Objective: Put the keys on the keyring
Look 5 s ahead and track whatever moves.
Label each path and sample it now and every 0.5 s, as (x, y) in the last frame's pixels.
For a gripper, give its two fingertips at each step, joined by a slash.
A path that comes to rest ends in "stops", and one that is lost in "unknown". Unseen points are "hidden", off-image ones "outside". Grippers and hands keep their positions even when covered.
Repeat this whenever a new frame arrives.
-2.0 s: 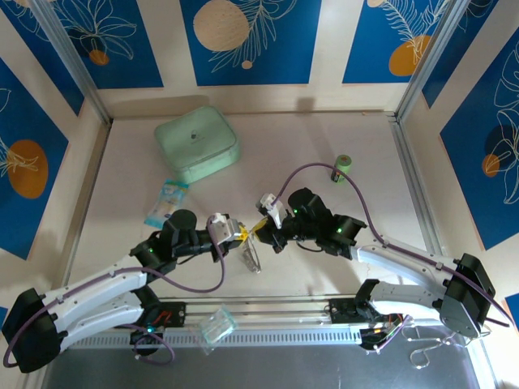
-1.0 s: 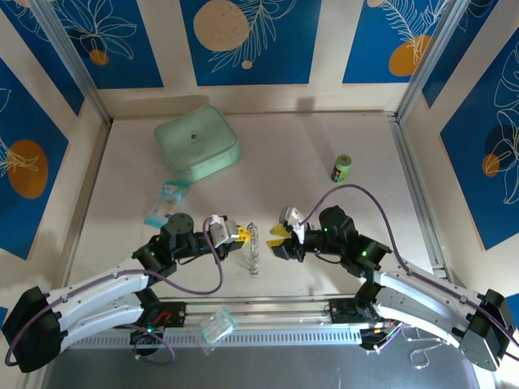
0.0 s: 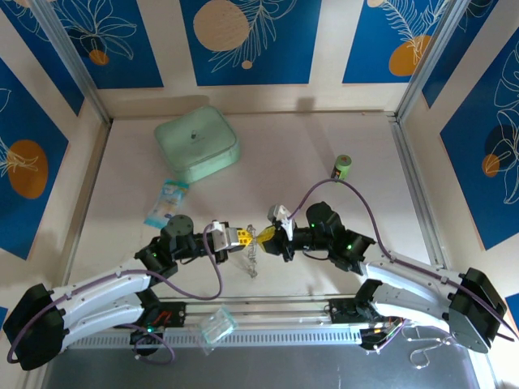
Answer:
key with pale blue head: (256, 241) (256, 242) (255, 243) (255, 245) (255, 246) stops
robot's left gripper: (251, 237)/(251, 237) (251, 238)/(251, 238) (252, 238)/(252, 238) (252, 237)/(252, 237) (253, 238)/(253, 238) (254, 239)/(254, 239) (254, 240)/(254, 240) (250, 238)/(251, 245) (250, 244)/(250, 249) (250, 247)/(250, 247) (250, 244)/(250, 244)

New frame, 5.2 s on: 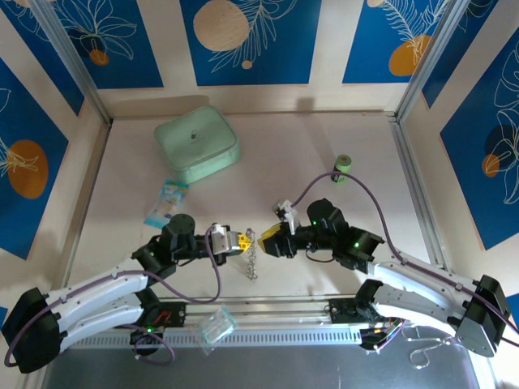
robot's right gripper: (259, 241)/(263, 236) (255, 243)/(258, 241) (258, 242)/(260, 241) (258, 243)/(260, 242) (260, 241)/(260, 241) (260, 243)/(265, 239) (264, 251)/(266, 239) (258, 246)/(259, 240) (258, 244)/(258, 243) (255, 243)/(255, 242) (262, 245)/(263, 236)

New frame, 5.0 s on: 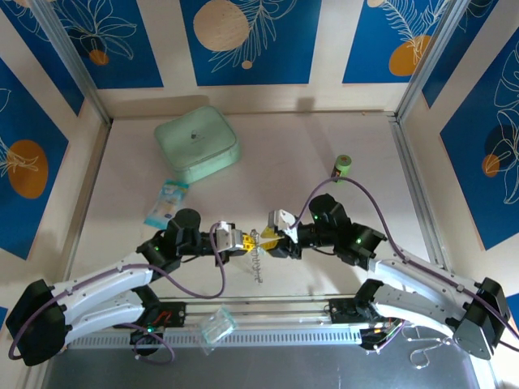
large metal keyring with small rings: (256, 255) (257, 254) (257, 253) (261, 254) (265, 257) (267, 256) (268, 254) (259, 257) (263, 255) (259, 253) (255, 254)
robot's right gripper: (262, 245)/(263, 235) (263, 251)/(266, 241) (263, 247)/(263, 246) (265, 254)/(267, 244) (264, 245)/(265, 238) (259, 243)/(260, 239) (262, 241)/(262, 240) (260, 243)/(260, 243) (266, 246)/(268, 235) (266, 253)/(268, 243) (267, 245)/(267, 245)

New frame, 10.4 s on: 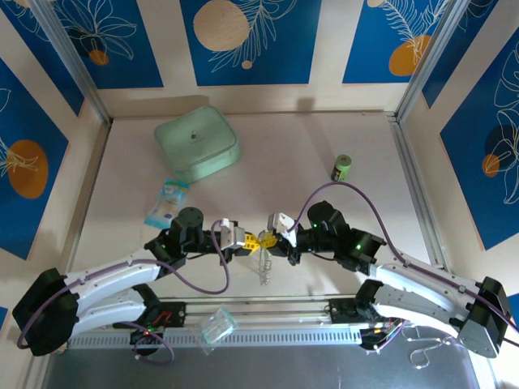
robot's right gripper: (262, 243)/(263, 242) (266, 244)/(266, 243) (264, 248)/(264, 247) (270, 255)/(272, 242) (269, 253)/(271, 247) (265, 252)/(265, 251) (270, 249)/(272, 240) (265, 245)/(266, 241) (265, 243)/(266, 243) (262, 244)/(262, 243) (269, 246)/(270, 237)

